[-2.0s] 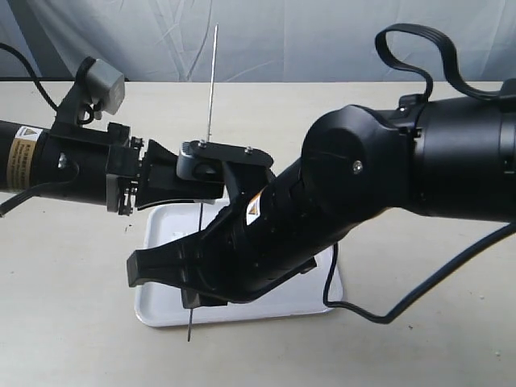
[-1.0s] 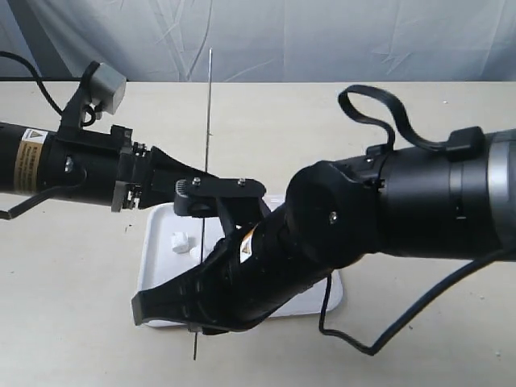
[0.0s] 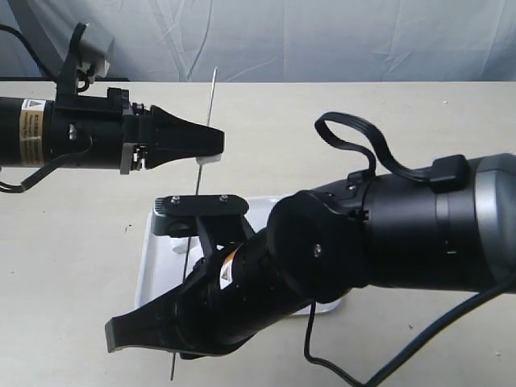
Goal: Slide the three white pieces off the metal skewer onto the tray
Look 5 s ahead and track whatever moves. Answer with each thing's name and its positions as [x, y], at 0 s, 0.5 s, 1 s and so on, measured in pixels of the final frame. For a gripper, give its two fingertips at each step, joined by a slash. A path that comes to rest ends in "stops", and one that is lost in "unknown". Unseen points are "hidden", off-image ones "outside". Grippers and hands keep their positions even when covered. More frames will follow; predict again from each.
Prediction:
metal skewer: [193, 224] [193, 270] [193, 295] [219, 287] [244, 280] [271, 285] [291, 285] [271, 262] [294, 238] [303, 235] [287, 247]
white marshmallow piece: [208, 156] [207, 122] [196, 123] [196, 165] [195, 207] [200, 194] [197, 178] [204, 201] [211, 231] [216, 244] [221, 239]
robot's left gripper: [223, 142]/[229, 140] [222, 114]/[228, 112] [208, 111]/[216, 110] [199, 202]/[207, 201] [200, 215]/[213, 208] [204, 209]/[211, 205] [204, 173]/[207, 170] [206, 198]/[210, 195] [217, 233]/[223, 231] [215, 244]/[231, 240] [217, 248]/[240, 240]
robot's right gripper: [165, 349]/[166, 348] outside outside outside outside [314, 369]/[317, 368] [308, 379]/[310, 378] [293, 358]/[295, 358] [321, 291]/[323, 290] [315, 318]/[317, 318] [292, 299]/[294, 299]

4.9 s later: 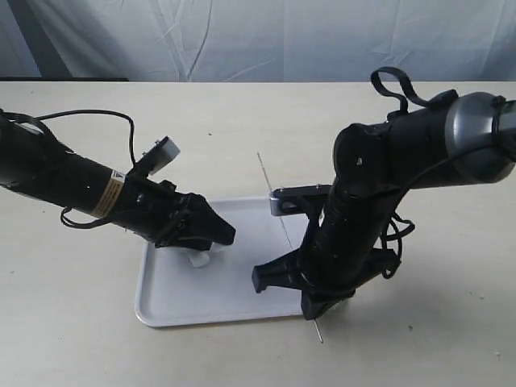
metal skewer: [291, 248] [271, 247] [237, 264] [231, 266] [232, 264] [251, 258] [273, 234] [271, 252] stops
white marshmallow piece: [221, 244] [222, 217] [223, 224] [223, 228] [229, 229] [234, 230] stops
robot's left gripper: [214, 245]/[236, 239] [215, 227]/[238, 214] [212, 233]/[238, 224] [212, 233]/[236, 225] [218, 236]/[240, 226] [210, 214]/[231, 203] [186, 203]/[202, 186] [186, 204]/[202, 188] [111, 157]/[122, 145] [13, 111]/[49, 134] [34, 136]/[71, 193]
robot's right gripper: [306, 317]/[308, 317] [288, 314]/[290, 314] [258, 331]/[260, 330] [249, 331]/[250, 330] [247, 327]/[248, 327] [272, 315]/[274, 315] [293, 295]/[295, 294] [288, 311]/[291, 311] [286, 253]/[319, 241] [437, 67]/[446, 66] outside

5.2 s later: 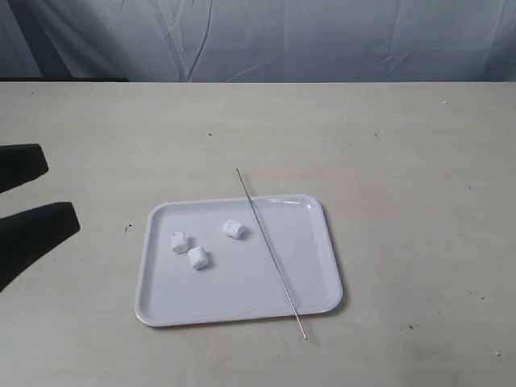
robot's left gripper: [48, 154]/[81, 211] [53, 160]/[84, 219] outside outside outside outside stops

